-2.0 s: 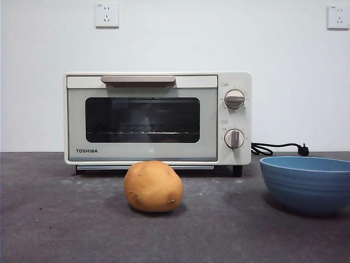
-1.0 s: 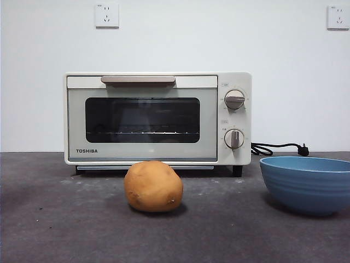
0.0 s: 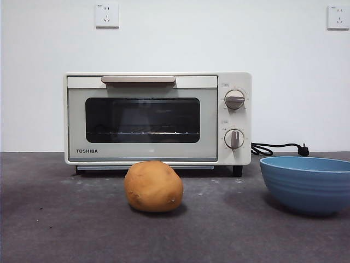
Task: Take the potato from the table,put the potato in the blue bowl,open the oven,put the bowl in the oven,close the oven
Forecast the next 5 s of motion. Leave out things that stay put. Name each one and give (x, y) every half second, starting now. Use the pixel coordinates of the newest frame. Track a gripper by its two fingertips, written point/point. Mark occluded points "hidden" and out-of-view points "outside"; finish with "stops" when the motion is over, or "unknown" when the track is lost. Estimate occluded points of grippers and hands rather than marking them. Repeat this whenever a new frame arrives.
orange-brown potato: (154, 186) (154, 186) (154, 186) (154, 186) (154, 186) (155, 186) (174, 119) (271, 84) (303, 146) (307, 178) (307, 182)
right gripper: outside outside outside (180, 19)/(225, 61) (140, 121)/(192, 138) (128, 179)/(178, 176) (150, 116)/(195, 114) (247, 84)/(293, 78) (278, 146)/(322, 141) (280, 173)/(325, 172) (274, 108)/(324, 118)

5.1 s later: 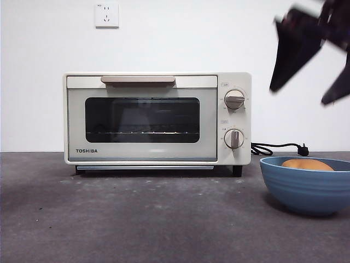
orange-brown potato: (307, 182) (307, 182) (307, 182) (307, 182) (307, 182) (307, 182) (307, 182) (307, 182) (307, 174) (207, 84) (158, 103)
blue bowl: (310, 185) (310, 185) (310, 185) (310, 185) (310, 185) (310, 185) (310, 185) (310, 185) (311, 179) (211, 90) (160, 109)
oven door with glass window: (142, 118) (142, 118) (142, 118) (142, 118) (134, 125) (127, 167) (127, 171) stops
left gripper: outside (100, 36)/(101, 33) (129, 57)/(130, 54) (134, 77)/(135, 74) (144, 104)/(147, 101) (129, 88)/(132, 85) outside outside outside outside outside
right gripper: (273, 90)/(324, 103) (271, 17)/(320, 26) (279, 0)/(328, 7) (279, 0)/(328, 7) (279, 0)/(327, 6) (319, 17)/(349, 26) (334, 111)/(349, 119) (336, 169)/(349, 179) (347, 173)/(349, 175) (248, 86)/(255, 88) (190, 108)/(194, 109)

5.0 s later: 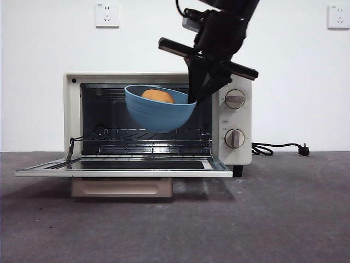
orange-brown potato: (157, 102) (162, 108) (165, 112) (164, 117) stops
blue bowl: (160, 108) (165, 113) (167, 116) (165, 121) stops
left gripper: outside outside outside outside outside outside outside (18, 68)/(20, 65) (9, 127)/(11, 123) (18, 163)/(20, 160) (34, 176)/(36, 173)
right gripper: (190, 107)/(194, 108) (192, 113)/(196, 113) (193, 114)/(200, 116) (185, 102)/(206, 112) (193, 78)/(215, 85) (213, 17)/(235, 28) outside outside outside outside outside

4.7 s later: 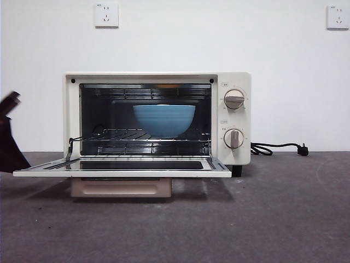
oven door with glass window: (127, 171) (127, 171) (129, 163) (135, 126) (141, 120) stops
left gripper: (31, 174)/(32, 170) (36, 178)/(38, 175) (41, 170)/(43, 167) (65, 136)/(66, 133) (74, 98)/(75, 95) (76, 57)/(77, 54) outside outside outside outside outside

